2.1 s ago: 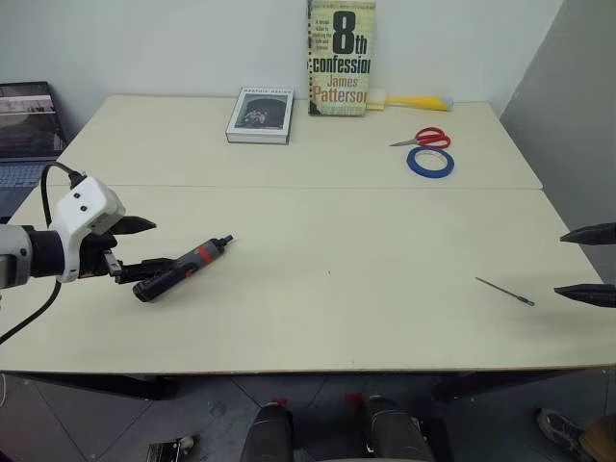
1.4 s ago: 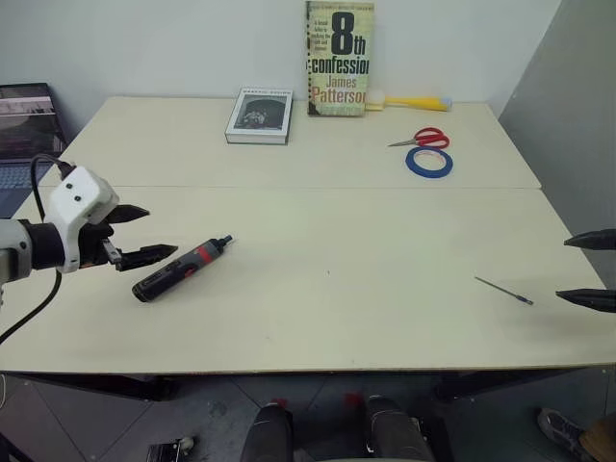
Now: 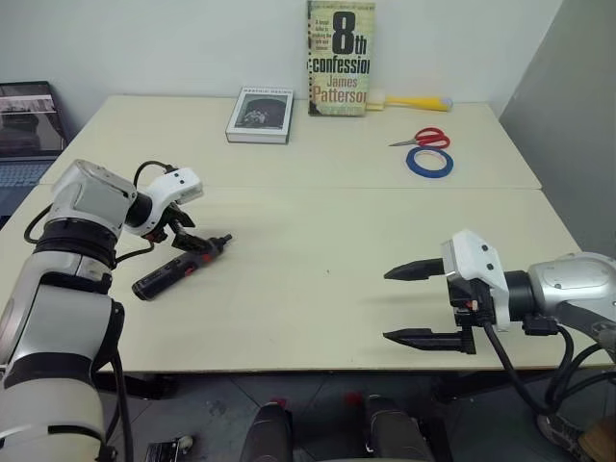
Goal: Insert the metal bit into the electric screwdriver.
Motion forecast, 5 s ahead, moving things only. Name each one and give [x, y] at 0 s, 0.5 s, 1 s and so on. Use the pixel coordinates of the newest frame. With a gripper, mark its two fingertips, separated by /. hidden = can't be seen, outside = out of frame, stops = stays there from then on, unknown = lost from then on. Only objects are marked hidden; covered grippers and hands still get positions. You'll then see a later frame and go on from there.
black electric screwdriver: [182, 269] [182, 269] [182, 269] [184, 263] [296, 189] [319, 199] [310, 202] [296, 199] [336, 198] [335, 212] [325, 220]
left gripper: [195, 226]/[213, 247] [199, 235]/[213, 254] [199, 243]/[212, 260] [204, 244]/[216, 258] [305, 167]/[319, 177] [319, 174]/[337, 185] [312, 177]/[330, 189] [300, 174]/[318, 188] [336, 174]/[355, 188] [335, 189]/[354, 202] [324, 198]/[343, 211]
right gripper: [383, 276]/[382, 335] [379, 275]/[378, 333] [377, 274]/[376, 331] [380, 272]/[379, 331] [391, 271]/[389, 328] [401, 266]/[398, 321] [405, 264]/[401, 321] [408, 264]/[404, 320] [408, 264]/[404, 319] [411, 261]/[405, 316] [411, 259]/[405, 314]

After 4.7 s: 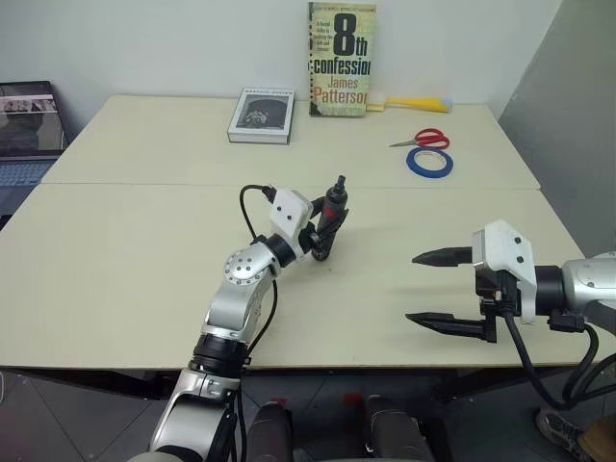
black electric screwdriver: [330, 218] [322, 221] [314, 221] [310, 217] [325, 216] [353, 224] [374, 237] [375, 241] [374, 242] [370, 242] [361, 235]
long metal bit: hidden hidden hidden hidden hidden [505, 291] [505, 291] [505, 291] [505, 291] [504, 292] [471, 226]
left gripper: [330, 196]/[348, 210] [321, 200]/[339, 213] [311, 199]/[330, 211] [307, 194]/[327, 206] [322, 193]/[342, 206] [352, 201]/[373, 218] [375, 214]/[395, 232] [375, 218]/[396, 237] [374, 218]/[394, 238] [371, 220]/[391, 240] [361, 213]/[381, 231]
right gripper: [411, 261]/[405, 316] [412, 257]/[405, 312] [413, 253]/[405, 308] [413, 249]/[405, 304] [448, 249]/[437, 298] [501, 252]/[485, 291] [525, 263]/[509, 293] [518, 274]/[507, 303] [514, 284]/[509, 296] [511, 290]/[508, 296] [475, 230]/[472, 235]

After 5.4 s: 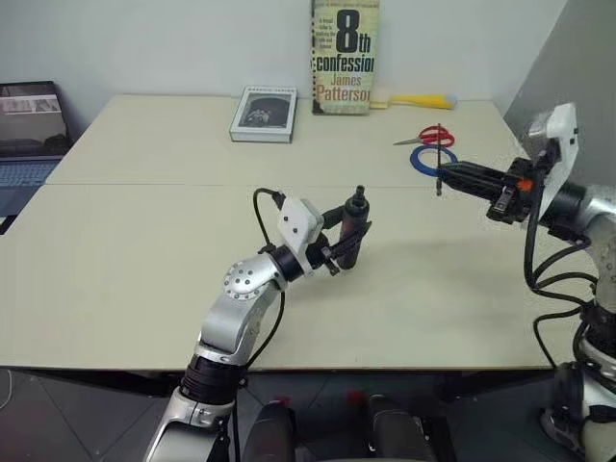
black electric screwdriver: [353, 228] [341, 234] stops
long metal bit: [439, 160] [404, 136] [377, 142] [353, 149] [350, 154] [347, 160] [346, 166] [349, 170] [352, 177] stops
left gripper: [351, 206]/[372, 222] [339, 212]/[358, 226] [341, 214]/[359, 229] stops
right gripper: [439, 168]/[437, 174] [400, 147]/[398, 152] [375, 152]/[372, 157] [351, 158]/[348, 163] [349, 163]/[346, 168] [346, 169]/[344, 174] [345, 173]/[343, 177] [348, 177]/[345, 182] [350, 182]/[347, 187] [354, 181]/[351, 195] [364, 180]/[360, 212]

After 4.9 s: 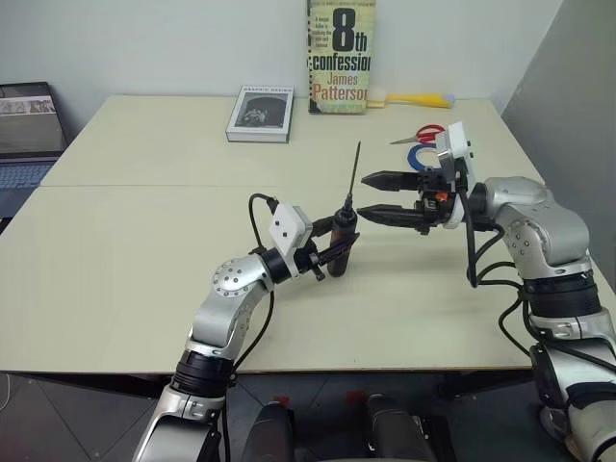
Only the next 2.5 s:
black electric screwdriver: [343, 238] [344, 238] [325, 213] [301, 201] [280, 208] [263, 209]
long metal bit: [353, 176] [355, 176] [356, 157] [348, 162] [337, 191] [327, 210]
left gripper: [341, 217]/[360, 233] [342, 217]/[361, 233] [329, 193]/[345, 213] [311, 184]/[321, 205] [294, 196]/[299, 215] [280, 202]/[281, 223]
right gripper: [360, 180]/[356, 211] [381, 181]/[374, 215] [409, 186]/[397, 231] [421, 201]/[408, 248] [418, 211]/[405, 261] [416, 220]/[403, 271]

